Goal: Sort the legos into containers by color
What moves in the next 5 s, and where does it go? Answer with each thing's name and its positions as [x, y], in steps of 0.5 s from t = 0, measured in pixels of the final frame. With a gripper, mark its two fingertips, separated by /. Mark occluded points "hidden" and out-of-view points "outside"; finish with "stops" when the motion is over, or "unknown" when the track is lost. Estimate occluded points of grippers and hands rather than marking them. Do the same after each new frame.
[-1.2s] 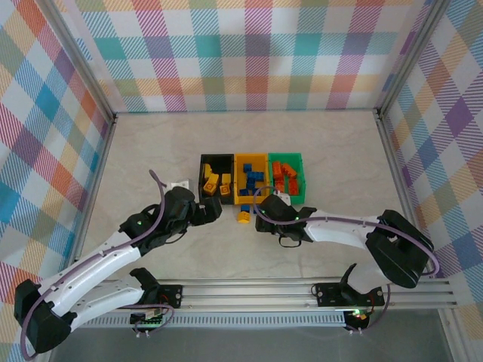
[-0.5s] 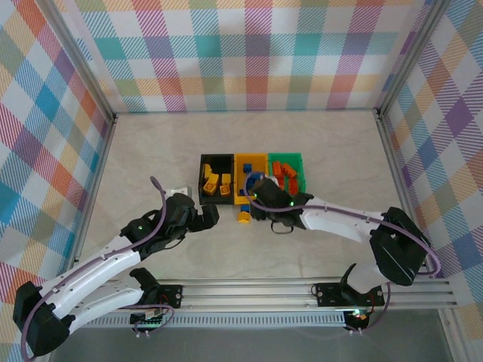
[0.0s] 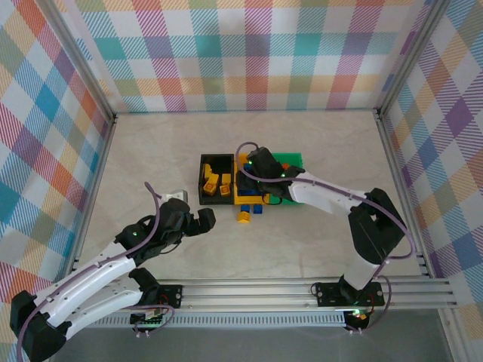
blue lego brick: [257, 209] hidden hidden hidden [250, 183] [242, 173] stops
robot's left gripper: [185, 220]/[210, 215] [184, 223]/[210, 217] [184, 223]/[209, 217] [186, 224]/[212, 219] [208, 224]/[233, 224] [226, 219]/[244, 221] [237, 217]/[259, 220] [247, 212]/[259, 213] [238, 218]/[246, 218] [214, 174]/[223, 173] [209, 162]/[234, 156]
robot's right gripper: [241, 179]/[261, 179] [249, 209]/[267, 208] [253, 206]/[264, 206] [257, 206]/[264, 206] [245, 167]/[259, 169] [252, 170]/[273, 172] [258, 177]/[279, 180] [264, 176]/[285, 179] [266, 182]/[287, 184] [263, 201]/[284, 203] [249, 215]/[271, 214]

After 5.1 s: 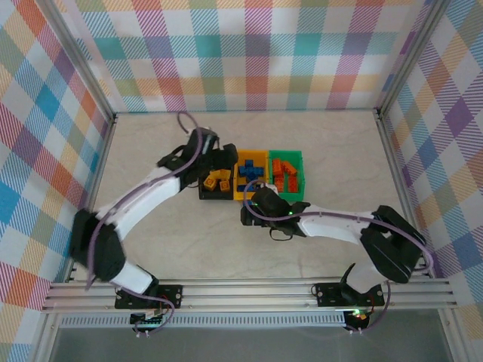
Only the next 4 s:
blue lego brick: [248, 204] hidden hidden hidden [253, 170] stops
robot's left gripper: [205, 160]/[231, 153] [184, 197]/[208, 188] [181, 204]/[205, 194] [175, 204]/[200, 194] [165, 197]/[189, 185] [136, 177]/[164, 169] [153, 179]/[178, 176] stops
robot's right gripper: [246, 214]/[268, 214] [237, 203]/[256, 203] [243, 204]/[251, 204] [242, 173]/[251, 173] [247, 163]/[272, 163] [280, 177]/[308, 179] [300, 175]/[329, 180] [327, 178]/[355, 181] [324, 172]/[350, 174]

